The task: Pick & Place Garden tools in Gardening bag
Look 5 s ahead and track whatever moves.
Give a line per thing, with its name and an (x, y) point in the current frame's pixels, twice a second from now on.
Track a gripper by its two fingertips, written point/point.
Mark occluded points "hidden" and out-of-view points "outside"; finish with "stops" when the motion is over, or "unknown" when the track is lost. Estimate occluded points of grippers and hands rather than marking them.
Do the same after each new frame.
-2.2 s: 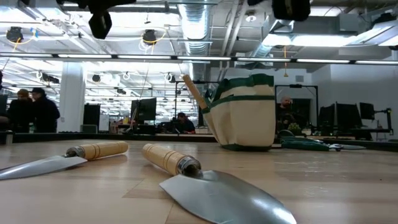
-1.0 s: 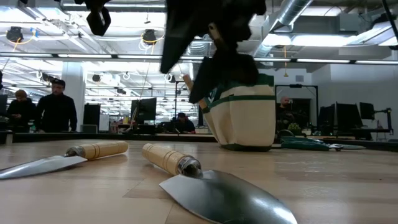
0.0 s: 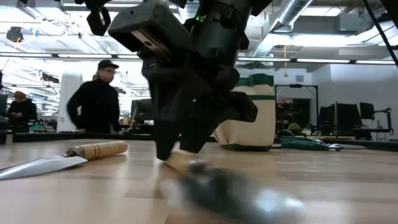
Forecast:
wide trowel with wooden handle: (227, 189) (259, 170) (219, 17) hidden (277, 30) (264, 50) (260, 73) (253, 93) (252, 97) (250, 101) (249, 104)
robot's left gripper: outside outside outside outside outside outside outside outside outside outside (153, 17)/(153, 4)
robot's right gripper: (181, 176)/(197, 179) (190, 161)/(195, 162) (194, 15)/(196, 19) outside (274, 7)/(272, 9) (263, 19)/(260, 20) (255, 45)/(252, 47) (250, 69)/(247, 70) (248, 76)/(244, 79) (260, 43)/(246, 53) outside

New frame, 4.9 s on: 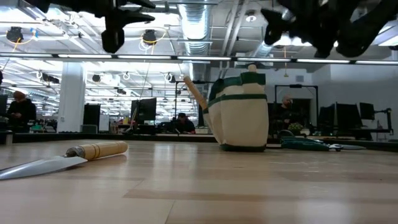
narrow trowel with wooden handle: (61, 161) (61, 161) (61, 161) (61, 161) (61, 161) (61, 161) (61, 161) (61, 161) (70, 150) (93, 124) (129, 87)
robot's left gripper: (154, 16)/(154, 7) (122, 12)/outside (125, 78)/(125, 78) (118, 98)/(118, 98) (116, 102)/(116, 102) (125, 98)/(134, 93) (97, 127)/(127, 112) (94, 148)/(122, 139) (102, 159)/(114, 156) (116, 150)/(121, 148) (155, 76)/(158, 73)
robot's right gripper: outside/(261, 8) outside (253, 4)/(251, 11) (258, 18)/(257, 24) (261, 22)/(259, 28) (261, 22)/(259, 27) (265, 24)/(261, 32) (266, 26)/(262, 33) (266, 27)/(263, 34) (266, 27)/(263, 34) (264, 25)/(261, 31)

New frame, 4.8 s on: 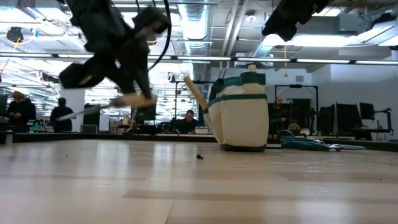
narrow trowel with wooden handle: (108, 106) (171, 46) (198, 28) (193, 33) (199, 49) (201, 56) (203, 60) (209, 66) (213, 78) (213, 82) (213, 85)
robot's left gripper: (140, 104)/(144, 101) (181, 29)/(183, 26) outside (186, 14)/(186, 12) (195, 26)/(196, 24) (198, 34)/(198, 32) (197, 34)/(197, 33) (209, 46)/(209, 44) (211, 54)/(211, 52) (211, 60)/(212, 58) (212, 64)/(213, 62)
robot's right gripper: (266, 26)/(262, 33) (258, 17)/(256, 24) (257, 15)/(255, 22) (257, 14)/(255, 23) (255, 10)/(253, 19) stops

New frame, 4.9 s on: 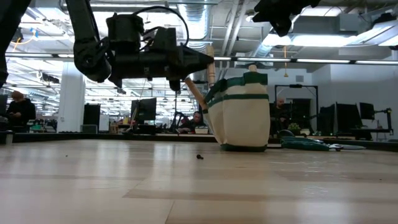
narrow trowel with wooden handle: (213, 83) (213, 91) (213, 93) stops
green-handled pruning shears: (321, 145) (321, 145) (321, 145) (321, 145) (321, 145) (321, 145) (321, 145) (321, 145) (321, 145) (319, 145) (314, 131)
robot's left gripper: (212, 62)/(212, 60) (214, 71)/(214, 68) (213, 73)/(215, 67) (213, 71)/(216, 60) (206, 58)/(209, 47) (179, 3)/outside (114, 27)/(114, 27) (85, 35)/(85, 35) stops
robot's right gripper: (255, 11)/(253, 19) (255, 10)/(253, 19) (255, 11)/(253, 19) (255, 11)/(253, 19) (255, 10)/(253, 19) (255, 10)/(253, 19) (254, 17)/(253, 25) (301, 96)/(302, 98) (300, 136)/(298, 136) (301, 149)/(300, 148) (292, 138)/(293, 138)

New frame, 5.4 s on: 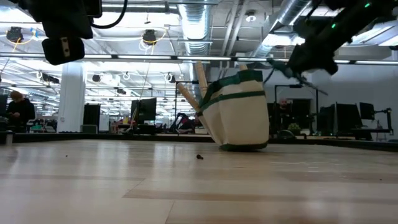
green-handled pruning shears: (295, 75) (280, 29) (264, 29) (248, 30) (236, 33) (245, 49) (245, 56) (244, 63) (246, 66) (248, 70) (249, 73)
robot's right gripper: (284, 75)/(286, 77) (277, 25)/(279, 28) (248, 13)/(252, 15) (240, 10)/(244, 12) (232, 19)/(236, 19) (239, 30)/(242, 29) (243, 43)/(246, 42) (242, 45)/(246, 44) (240, 41)/(244, 40) (243, 46)/(247, 46) (249, 55)/(253, 55)

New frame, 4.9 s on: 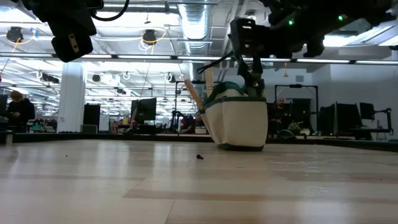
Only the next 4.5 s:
green-handled pruning shears: (249, 72) (249, 75) (250, 78) (252, 82) (252, 86) (252, 89) stops
robot's left gripper: (94, 33)/(94, 33) (94, 33)/(94, 33) (98, 32)/(98, 32) (98, 31)/(98, 31) (98, 31)/(98, 31) (98, 31)/(98, 31) (98, 30)/(98, 30) (55, 29)/(55, 29) (19, 28)/(19, 28) outside
robot's right gripper: (248, 54)/(252, 54) (249, 57)/(253, 57) (251, 63)/(255, 63) (247, 63)/(258, 64) (239, 53)/(258, 51) (236, 80)/(253, 77) (241, 54)/(257, 53) (251, 16)/(263, 25) (291, 56)/(292, 57) (294, 78)/(294, 78)

